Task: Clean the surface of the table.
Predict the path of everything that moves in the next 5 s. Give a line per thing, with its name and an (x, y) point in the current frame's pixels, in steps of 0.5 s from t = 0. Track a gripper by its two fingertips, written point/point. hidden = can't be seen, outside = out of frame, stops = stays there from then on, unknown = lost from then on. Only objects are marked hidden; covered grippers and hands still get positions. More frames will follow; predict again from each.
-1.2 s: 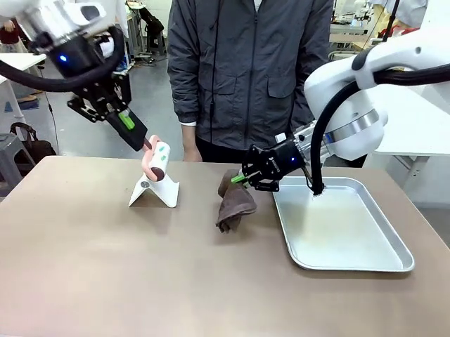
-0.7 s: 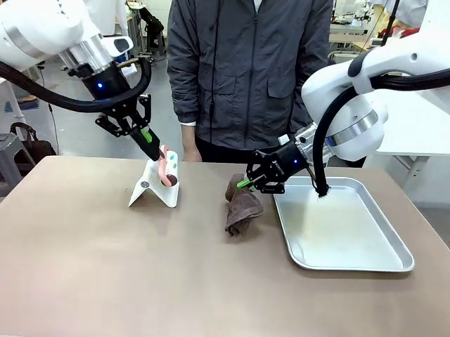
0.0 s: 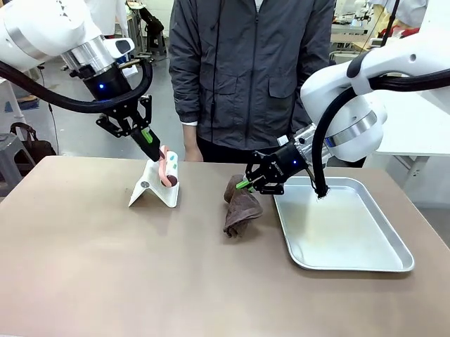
pink lint roller with black handle: (157, 155) (162, 163) (162, 169) (162, 170) (162, 170) (163, 171) (164, 174) (165, 175) (160, 175) stops
brown towel: (242, 206) (240, 212) (239, 214) (239, 215) (238, 216) (239, 217) (240, 218) (239, 218) (241, 221) (245, 223) (248, 224)
robot's left gripper: (151, 143)/(144, 146) (157, 150)/(149, 153) (157, 156)/(150, 159) (156, 161)/(149, 163) (158, 158)/(150, 160) (158, 160)/(151, 162) (160, 163)/(153, 165) (167, 158)/(142, 166) (158, 154)/(136, 160) (144, 138)/(112, 149) (127, 132)/(94, 149)
robot's right gripper: (240, 192)/(237, 189) (240, 199)/(238, 196) (241, 202)/(239, 199) (241, 202)/(239, 199) (240, 204)/(238, 201) (240, 205)/(238, 202) (239, 205)/(237, 202) (247, 212)/(233, 193) (252, 215)/(234, 189) (260, 214)/(240, 188) (293, 211)/(269, 188)

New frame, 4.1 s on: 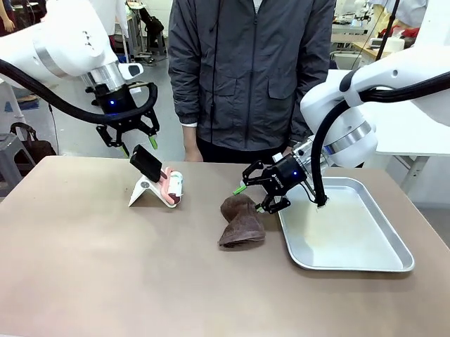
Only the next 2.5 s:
brown towel: (242, 222) (245, 223) (248, 224) stops
robot's left gripper: (156, 149)/(131, 157) (140, 136)/(108, 148) (124, 133)/(91, 150) (94, 133)/(69, 161) (58, 140)/(52, 177) (52, 141)/(49, 178)
robot's right gripper: (251, 214)/(234, 191) (265, 212)/(245, 187) (298, 211)/(274, 188) (322, 206)/(305, 175) (357, 201)/(360, 162) (354, 202)/(357, 163)

